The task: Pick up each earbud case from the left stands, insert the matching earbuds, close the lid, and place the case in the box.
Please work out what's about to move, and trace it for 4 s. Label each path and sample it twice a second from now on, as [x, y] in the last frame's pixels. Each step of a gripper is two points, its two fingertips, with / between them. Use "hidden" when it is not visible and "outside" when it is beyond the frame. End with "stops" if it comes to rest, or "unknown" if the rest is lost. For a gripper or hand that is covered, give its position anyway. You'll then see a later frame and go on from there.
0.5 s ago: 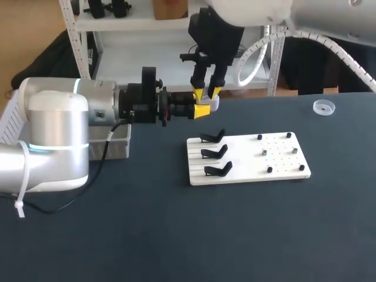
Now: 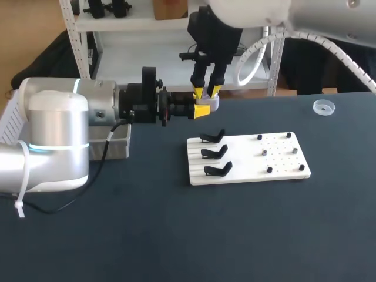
lavender earbud case: [207, 100] [207, 100] [207, 100] [207, 100] [207, 100] [168, 80] [137, 94] [110, 117] [94, 131]
robot's left gripper: [208, 103]/[209, 108] [208, 103]/[209, 108] [208, 103]/[209, 108] [208, 103]/[209, 108] [208, 103]/[209, 108] [173, 81]/[174, 87] [99, 86]/[101, 91] [86, 109]/[89, 113] [84, 109]/[92, 120]
robot's right gripper: [200, 97]/[210, 95] [198, 76]/[208, 75] [210, 72]/[221, 72] [214, 86]/[223, 87] [215, 80]/[224, 82] [244, 89]/[260, 95] [248, 107]/[265, 114] [246, 113]/[263, 120] [246, 116]/[263, 123]

